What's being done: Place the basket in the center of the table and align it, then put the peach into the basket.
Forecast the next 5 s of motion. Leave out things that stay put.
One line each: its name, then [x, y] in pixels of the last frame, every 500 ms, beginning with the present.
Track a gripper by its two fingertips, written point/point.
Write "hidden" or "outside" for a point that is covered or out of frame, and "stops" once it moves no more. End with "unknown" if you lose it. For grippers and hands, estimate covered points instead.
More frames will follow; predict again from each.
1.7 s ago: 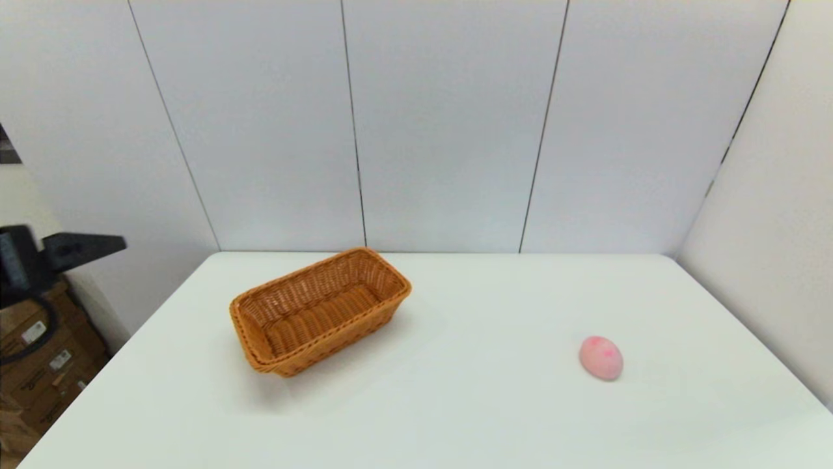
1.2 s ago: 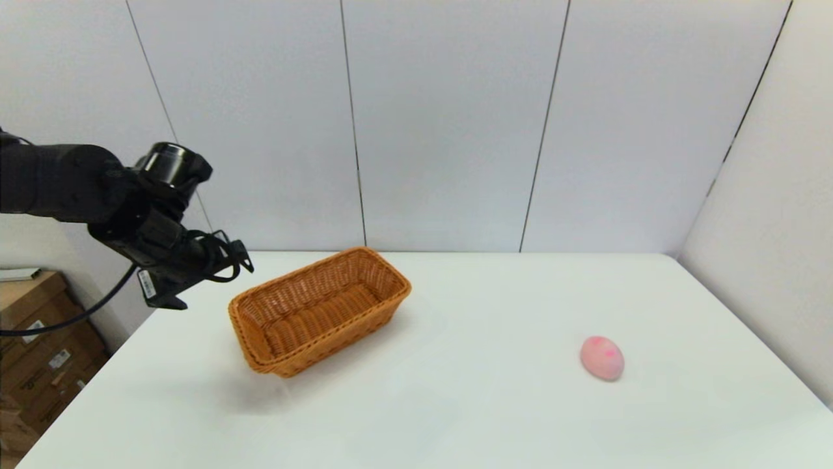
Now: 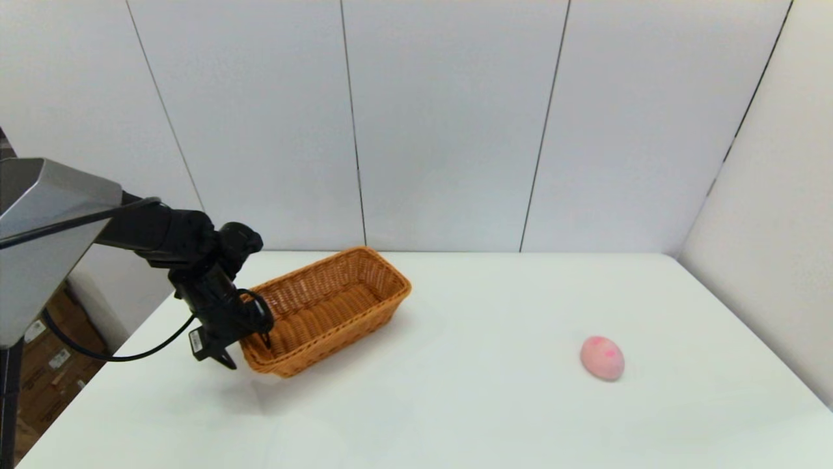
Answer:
brown wicker basket: [321, 313] [332, 305] [357, 311] [402, 337] [448, 362] [466, 373] stops
robot's left gripper: [239, 362]/[269, 343] [262, 350]/[269, 345] [280, 328]/[287, 323] [348, 351]/[355, 348] [373, 374]/[384, 372] [344, 345]/[384, 337] [174, 305]/[237, 286] outside/[60, 430] outside outside outside
robot's right gripper: outside outside outside outside outside outside outside outside outside outside [774, 326]/outside

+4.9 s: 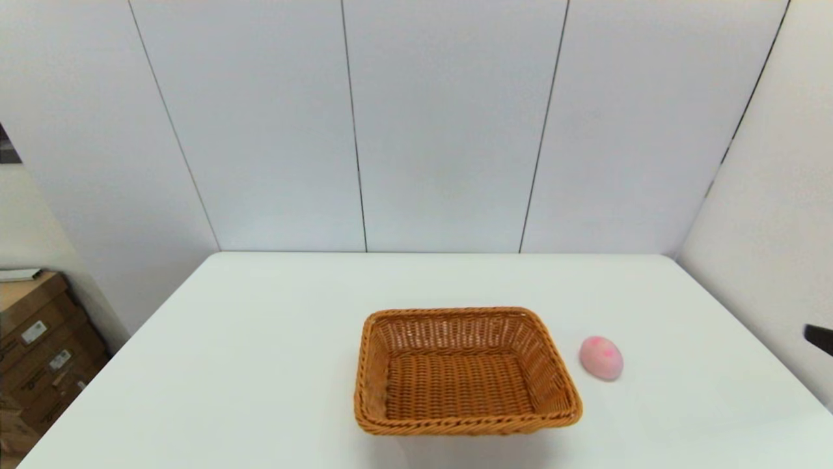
pink peach: [601, 358] [601, 358] [600, 357] [599, 356] [603, 334] [566, 301] [502, 356] [502, 365] [502, 375] stops
robot's right gripper: [810, 343]/outside [620, 320]/[688, 322] [587, 359]/[647, 361] [588, 361]/[616, 363] [601, 339]/[604, 339] [564, 306]/[567, 306] [499, 364]/[501, 364] [489, 356]/[492, 355] [503, 338]/[519, 335] [490, 336]/[533, 330] [542, 319]/[602, 311]

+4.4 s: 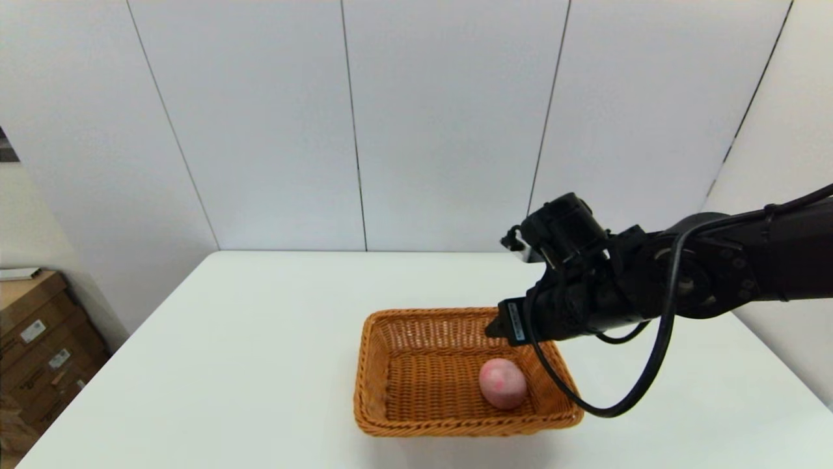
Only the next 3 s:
robot's right gripper: [490, 340]/[529, 334] [520, 319]/[576, 312] [665, 324]/[748, 324] [805, 397]/outside outside outside outside

